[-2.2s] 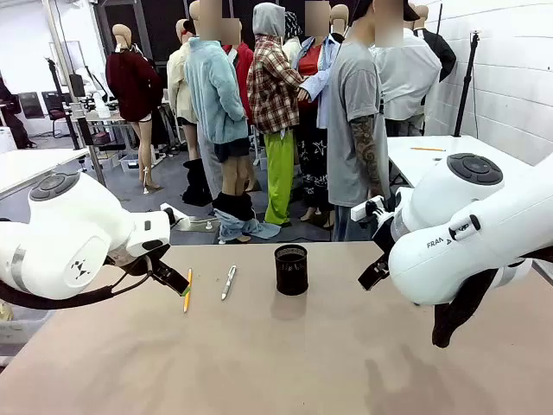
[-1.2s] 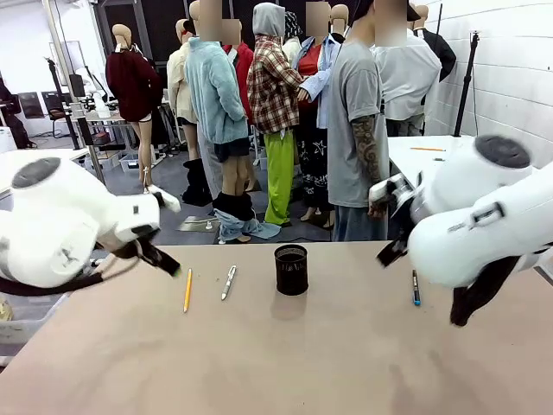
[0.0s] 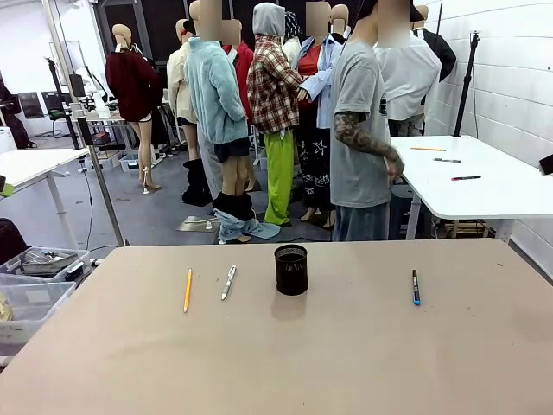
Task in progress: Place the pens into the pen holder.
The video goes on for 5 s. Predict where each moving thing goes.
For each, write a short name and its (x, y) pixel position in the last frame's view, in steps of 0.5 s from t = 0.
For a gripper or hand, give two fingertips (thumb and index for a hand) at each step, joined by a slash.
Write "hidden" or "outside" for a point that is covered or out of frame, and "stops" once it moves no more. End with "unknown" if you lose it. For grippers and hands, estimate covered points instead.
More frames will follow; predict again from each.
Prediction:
black pen with blue end: (416, 287) (416, 287) (416, 287) (416, 287) (416, 287) (416, 287) (416, 287) (416, 288) (410, 285) (387, 259) (332, 222)
black pen with red end: (466, 178) (466, 178) (440, 164) (418, 149) (412, 131) (413, 131) hidden hidden hidden (409, 130) hidden
gray and black pen: (447, 160) (447, 160) (447, 160) (447, 160) hidden hidden hidden hidden hidden (410, 131) hidden
hand on the left: (400, 176)/(392, 182) (461, 176)/(455, 181) (444, 163)/(438, 169) (429, 148)/(423, 155) (423, 130)/(418, 137) (420, 130)/(415, 140) (437, 145)/(434, 153) outside outside (415, 128)/(413, 135) outside
robot's right gripper: outside/(542, 170) (506, 222)/(466, 236) (464, 238)/(430, 251) (458, 238)/(424, 250) (442, 255)/(408, 260) (430, 275)/(396, 277) (431, 286)/(397, 287) (425, 291)/(407, 291) (416, 290)/(412, 290) (388, 264)/(385, 265) (336, 221)/(334, 223)

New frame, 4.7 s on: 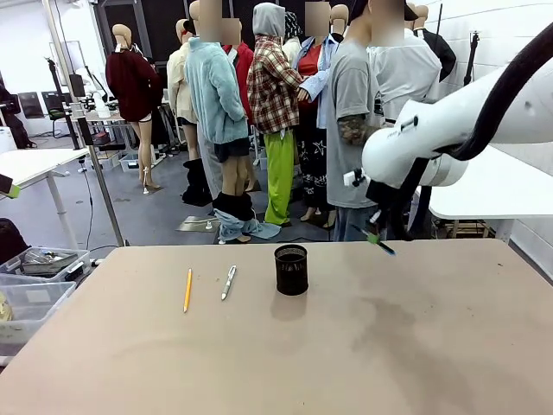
black pen with blue end: (373, 239) (304, 211) (290, 225) (279, 231) (280, 241) (293, 260) (288, 264) stops
yellow pencil: hidden (428, 149) (428, 149) (428, 149) (428, 149) (428, 149) hidden hidden (415, 129) (398, 140) (345, 150)
black pen with red end: hidden hidden hidden hidden hidden hidden hidden hidden (413, 129) (399, 140) (345, 151)
gray and black pen: hidden hidden hidden hidden hidden hidden hidden hidden (415, 129) (399, 139) (345, 150)
hand on the left: outside outside outside (422, 139)/(417, 144) (418, 144)/(413, 147) outside (419, 131)/(416, 140) (423, 127)/(420, 136) (423, 127)/(418, 135) (408, 138)/(404, 146) (353, 144)/(353, 155)
hand on the right: outside outside outside outside outside outside outside outside (415, 123)/(423, 130) (401, 139)/(399, 151) (359, 154)/(356, 165)
robot's left gripper: (16, 194)/outside (16, 195)/outside (16, 195)/outside (16, 195)/outside (16, 195)/outside (16, 195)/outside (16, 194)/outside (16, 194)/outside (20, 194)/outside (145, 220)/(110, 213) (172, 236)/(137, 232)
robot's right gripper: (374, 241)/(372, 243) (304, 212)/(303, 214) (288, 226)/(288, 228) (277, 232)/(277, 234) (281, 243)/(281, 245) (302, 236)/(302, 242) (399, 226)/(391, 235) (550, 256)/(526, 262) outside stops

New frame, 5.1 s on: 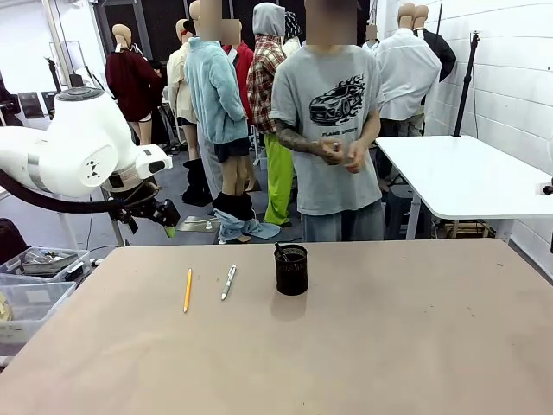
yellow pencil: (188, 290) (188, 290) (188, 290) (188, 290) (188, 290) (185, 291) (191, 275) (200, 246) (214, 238) (141, 233) (90, 214)
yellow pencil: (333, 152) (307, 163) (307, 160) (277, 159) (240, 157) (240, 160) (250, 164) (263, 168) (275, 185) (284, 224) (290, 247)
black pen with red end: (333, 153) (308, 163) (307, 157) (274, 154) (237, 152) (237, 155) (248, 159) (260, 163) (273, 179) (283, 218) (288, 245)
gray and black pen: (332, 152) (306, 163) (304, 155) (272, 153) (234, 151) (235, 154) (245, 158) (258, 162) (270, 177) (280, 214) (288, 241)
hand on the left: (340, 145)/(340, 156) (314, 157)/(316, 166) (314, 149)/(313, 158) (283, 146)/(279, 156) (245, 147)/(243, 156) (245, 150)/(243, 159) (255, 153)/(252, 162) (268, 156)/(264, 165) (281, 167)/(281, 181) (295, 209)/(293, 222) (297, 221)/(289, 232)
hand on the right: (349, 156)/(347, 168) (324, 175)/(321, 183) (362, 225)/(365, 234) (385, 239)/(391, 249) (342, 239)/(348, 250) (344, 239)/(349, 250) (352, 239)/(357, 250) (366, 239)/(372, 249) stops
robot's left gripper: (171, 236)/(137, 232) (182, 263)/(148, 263) (204, 280)/(171, 281) (198, 286)/(166, 287) (193, 293)/(174, 293) (188, 292)/(184, 292) (188, 280)/(186, 280) (204, 250)/(202, 250) (224, 245)/(223, 244) (135, 233)/(135, 232) (78, 225)/(77, 224)

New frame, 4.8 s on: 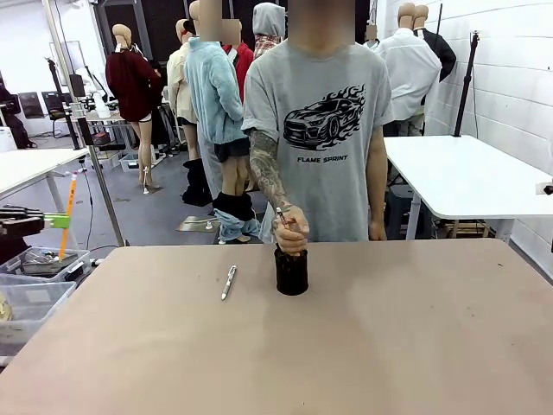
yellow pencil: (67, 218) (125, 209) (163, 201) (191, 196) (233, 206) (268, 212) (286, 221) (292, 233) (292, 251) (292, 265) (292, 265)
yellow pencil: (289, 239) (291, 259) (292, 267) stops
black pen with red end: (289, 234) (288, 260) (288, 271) stops
gray and black pen: (287, 230) (290, 258) (291, 269) stops
hand on the left: (307, 230)/(302, 239) (281, 208)/(268, 222) (258, 221)/(246, 233) (240, 249)/(236, 257) (240, 247)/(235, 256) (246, 245)/(241, 255) (254, 244)/(250, 253) stops
hand on the right: (371, 239)/(376, 248) (366, 238)/(370, 248) (352, 240)/(356, 250) (335, 242)/(341, 252) (337, 242)/(341, 252) (341, 241)/(345, 251) (347, 240)/(351, 250) stops
robot's left gripper: (70, 224)/(70, 223) (122, 221)/(123, 220) (181, 206)/(183, 205) (194, 203)/(195, 202) (239, 216)/(241, 215) (272, 220)/(274, 218) (292, 228)/(293, 227) (293, 237)/(294, 236) (291, 245)/(292, 242) (279, 223)/(282, 215) (217, 202)/(220, 195)

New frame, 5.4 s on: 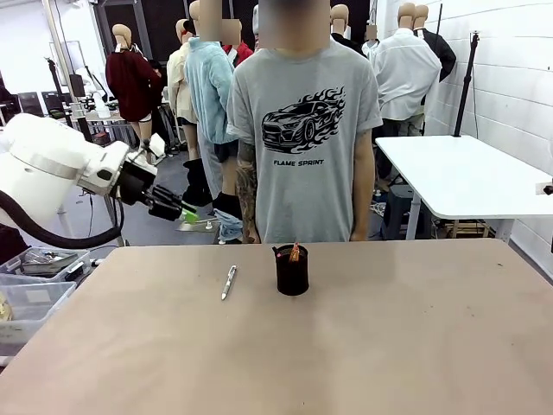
white pen with gray grip: (228, 283) (228, 283) (228, 283) (228, 283) (228, 283) (228, 283) (229, 282) (229, 282) (233, 259) (247, 216) (264, 198)
robot's left gripper: (196, 221)/(195, 215) (199, 246)/(193, 241) (225, 270)/(217, 265) (228, 269)/(220, 265) (228, 278)/(217, 274) (236, 282)/(225, 278) (237, 283)/(226, 279) (234, 282)/(231, 280) (240, 258)/(237, 257) (255, 222)/(253, 221) (261, 182)/(260, 180)

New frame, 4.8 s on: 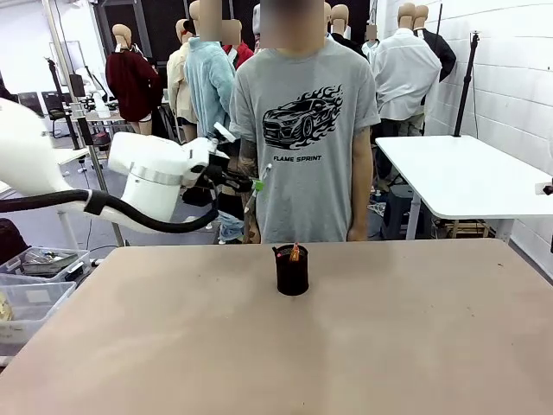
white pen with gray grip: (257, 188) (274, 212) (290, 222) (296, 229) (295, 237) (288, 225) (288, 230) (288, 245) (288, 261) (296, 260) (296, 260)
robot's left gripper: (262, 188)/(260, 187) (279, 210)/(279, 208) (293, 221)/(293, 219) (299, 227)/(300, 225) (298, 240)/(299, 237) (288, 232)/(291, 221) (287, 239)/(290, 227) (289, 244)/(292, 232) (288, 252)/(292, 239) (288, 258)/(291, 245) (264, 231)/(268, 217)

